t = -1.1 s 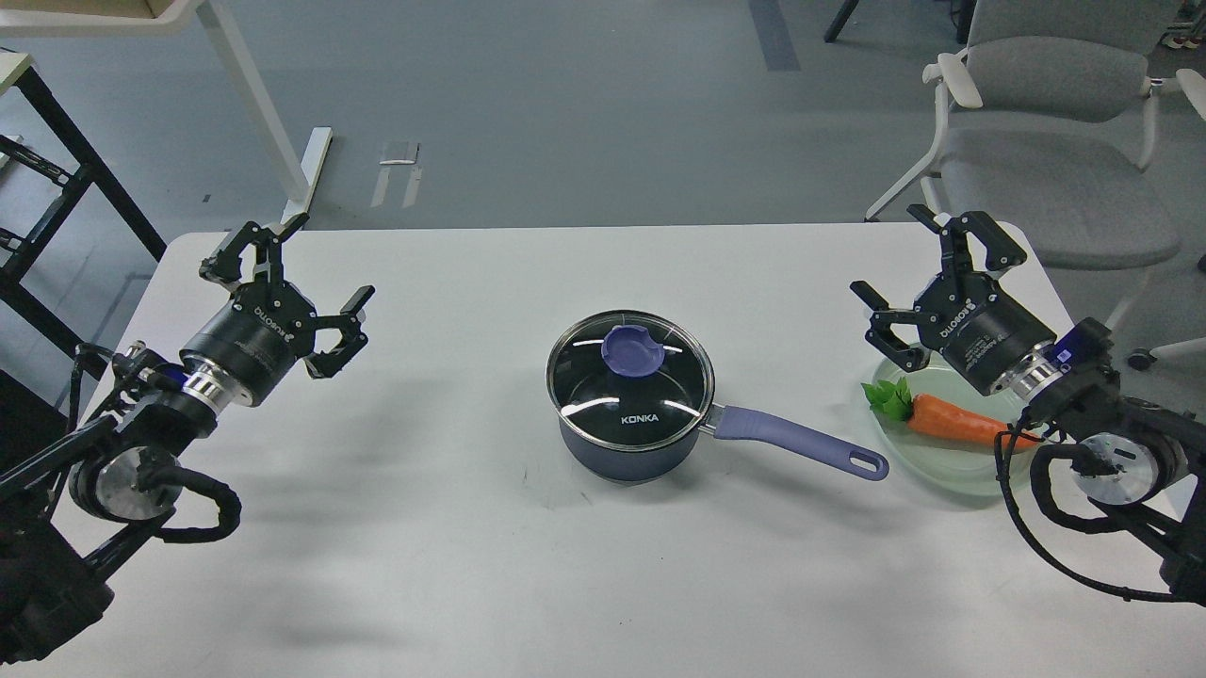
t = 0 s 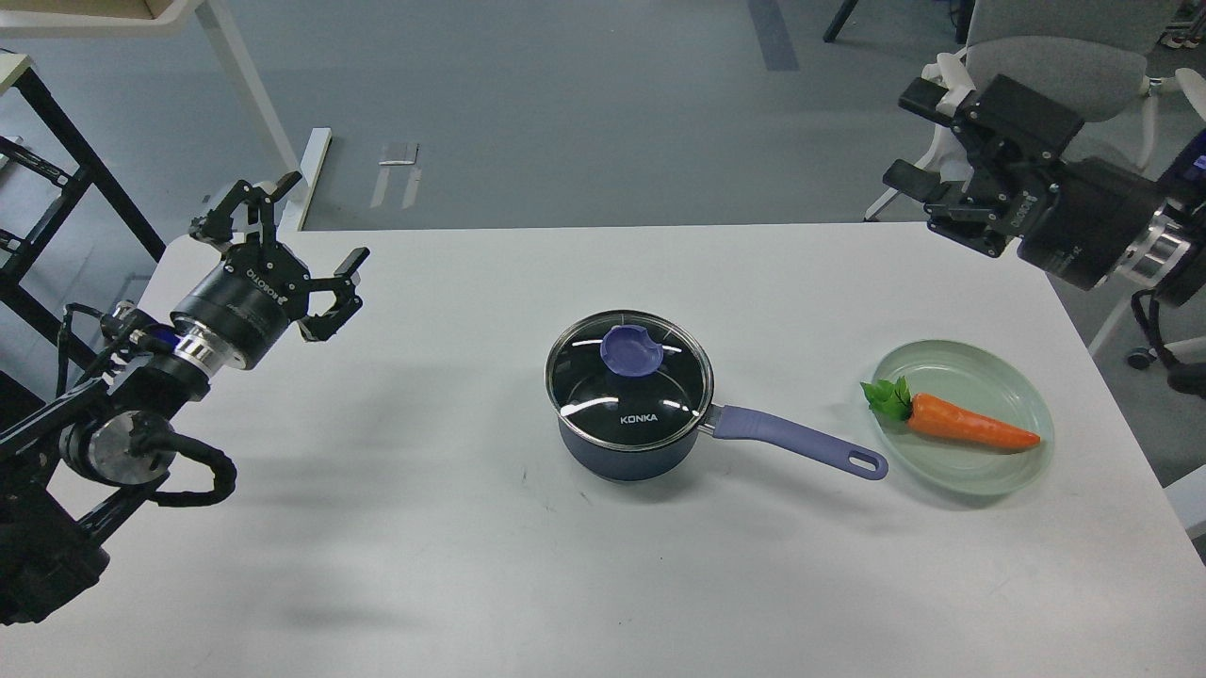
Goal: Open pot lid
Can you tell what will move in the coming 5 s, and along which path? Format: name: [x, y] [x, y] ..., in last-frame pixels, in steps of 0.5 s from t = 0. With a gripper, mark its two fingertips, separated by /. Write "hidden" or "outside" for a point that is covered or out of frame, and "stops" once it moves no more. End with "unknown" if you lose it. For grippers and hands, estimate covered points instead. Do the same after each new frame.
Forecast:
robot's left gripper: [290, 179]/[354, 247] [279, 147]/[345, 219] [274, 141]/[341, 213] [273, 140]/[340, 212] [274, 137]/[342, 210] [297, 119]/[356, 195] [530, 189]/[501, 208] [643, 361]/[609, 291] [629, 381]/[594, 315] [633, 386]/[598, 324] [636, 389]/[604, 333]
robot's right gripper: [911, 93]/[890, 169] [770, 326]/[813, 287] [775, 433]/[803, 376] [772, 468]/[792, 420] [781, 472]/[793, 438] stops

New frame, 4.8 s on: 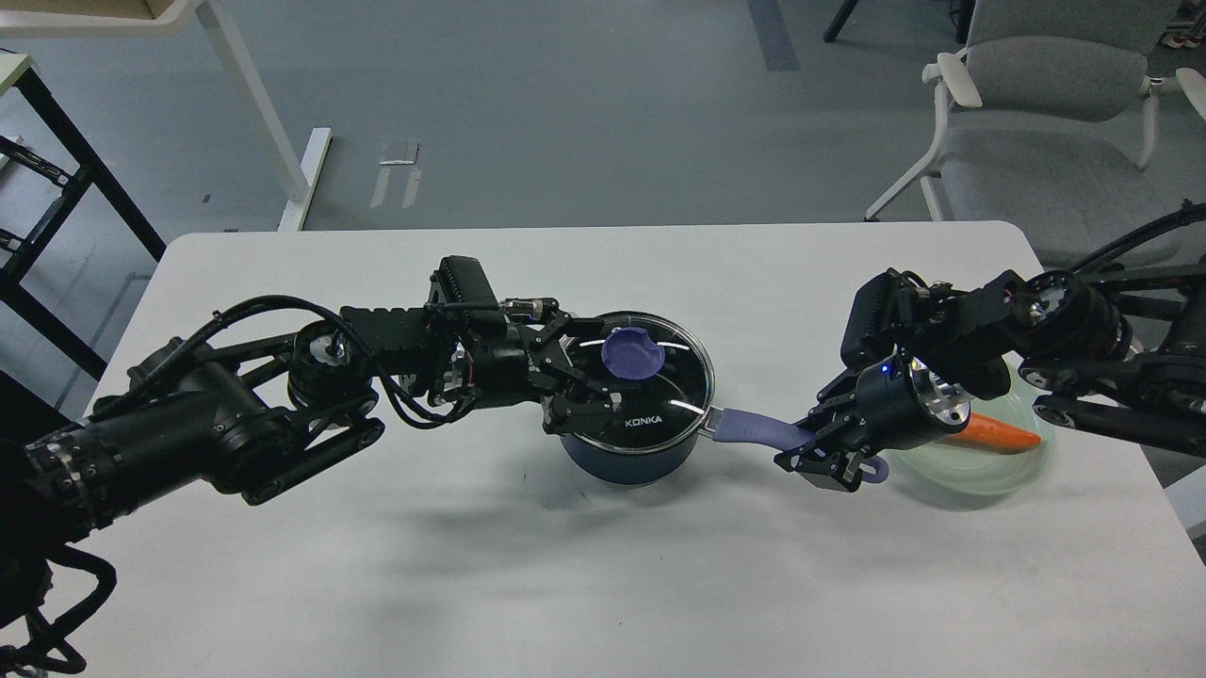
glass pot lid with purple knob: [631, 380] [631, 377] [549, 356] [466, 334] [382, 384] [336, 423] [337, 428] stops
robot's left gripper: [634, 391]/[601, 331] [636, 374]/[620, 347] [630, 374]/[615, 345] [480, 320]/[462, 290] [335, 412]/[312, 387] [334, 433]/[295, 392] [340, 433]/[291, 381] [337, 279]/[300, 302] [245, 159]/[264, 230] [260, 163]/[304, 235] [285, 189]/[344, 253]
robot's right gripper: [783, 463]/[790, 443] [781, 464]/[788, 443] [782, 463]/[789, 443] [784, 462]/[791, 441] [782, 461]/[789, 440] [781, 461]/[788, 440] [780, 462]/[788, 437] [786, 467]/[809, 401] [761, 246]/[809, 225] [836, 87]/[839, 150] [877, 137]/[842, 205]

